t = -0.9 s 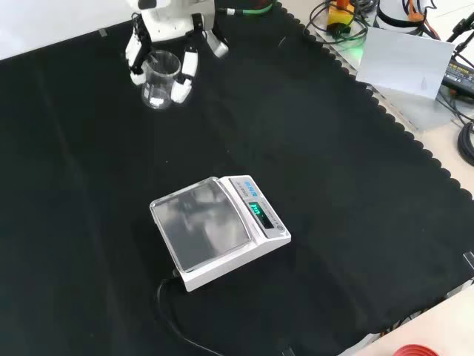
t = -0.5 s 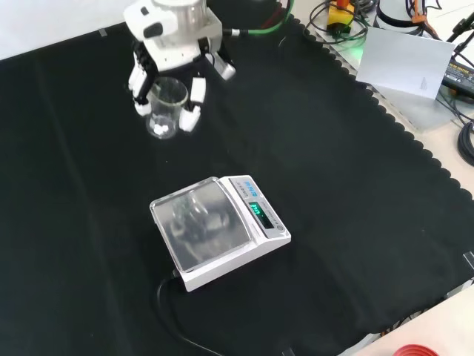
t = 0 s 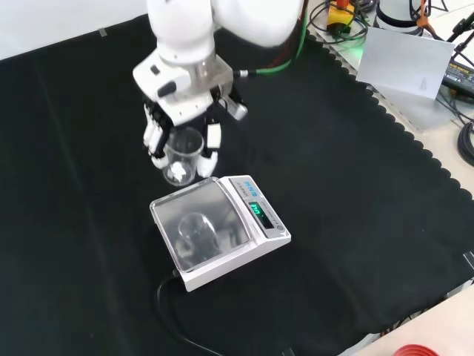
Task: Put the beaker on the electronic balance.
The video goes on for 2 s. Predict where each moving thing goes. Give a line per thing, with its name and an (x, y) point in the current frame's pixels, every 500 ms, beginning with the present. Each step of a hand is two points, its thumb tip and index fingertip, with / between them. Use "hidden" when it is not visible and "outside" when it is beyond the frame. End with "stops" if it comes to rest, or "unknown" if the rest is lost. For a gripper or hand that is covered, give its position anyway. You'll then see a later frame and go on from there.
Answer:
clear glass beaker: (182, 156) (199, 193) (203, 199) (202, 202) (198, 203)
white robot hand: (204, 172)/(162, 164) (221, 206)/(179, 203) (225, 212)/(183, 210) (224, 214)/(183, 213) (221, 212)/(155, 215)

